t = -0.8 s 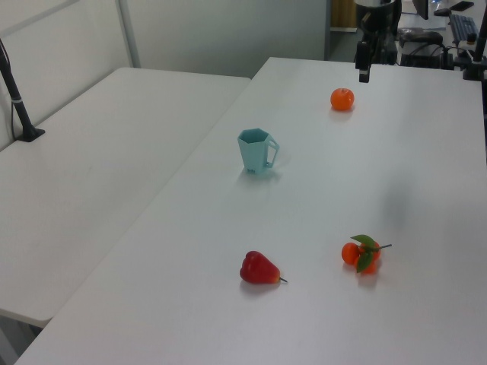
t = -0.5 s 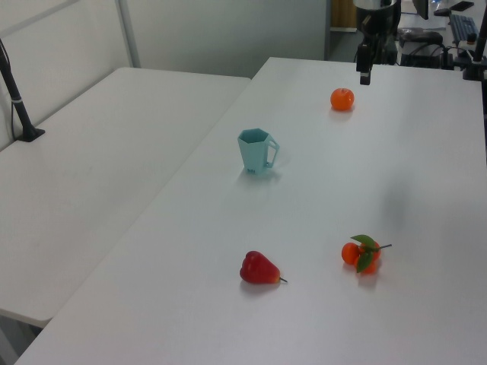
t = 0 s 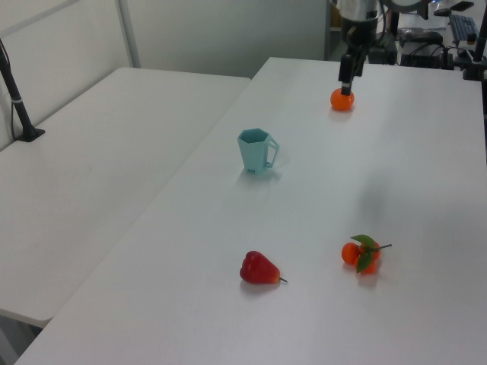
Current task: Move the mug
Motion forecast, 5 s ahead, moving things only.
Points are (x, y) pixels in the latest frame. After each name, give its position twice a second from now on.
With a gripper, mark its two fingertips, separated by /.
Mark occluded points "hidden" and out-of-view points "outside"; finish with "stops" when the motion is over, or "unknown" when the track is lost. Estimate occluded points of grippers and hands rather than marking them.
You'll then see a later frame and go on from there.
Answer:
light blue hexagonal mug: (256, 151) (256, 151) (256, 151) (256, 151) (256, 150) (254, 149) (265, 132) (312, 134) (343, 149) (350, 154) (353, 155)
gripper: (357, 76)/(346, 93) (321, 98)/(310, 115) (293, 121)/(282, 138) (282, 143)/(271, 160) (278, 154)/(271, 166) (273, 155)/(270, 159) (276, 136)/(273, 140) (335, 129)/(332, 134) (369, 152)/(366, 157) (364, 154)/(361, 160) (378, 135)/(367, 156)

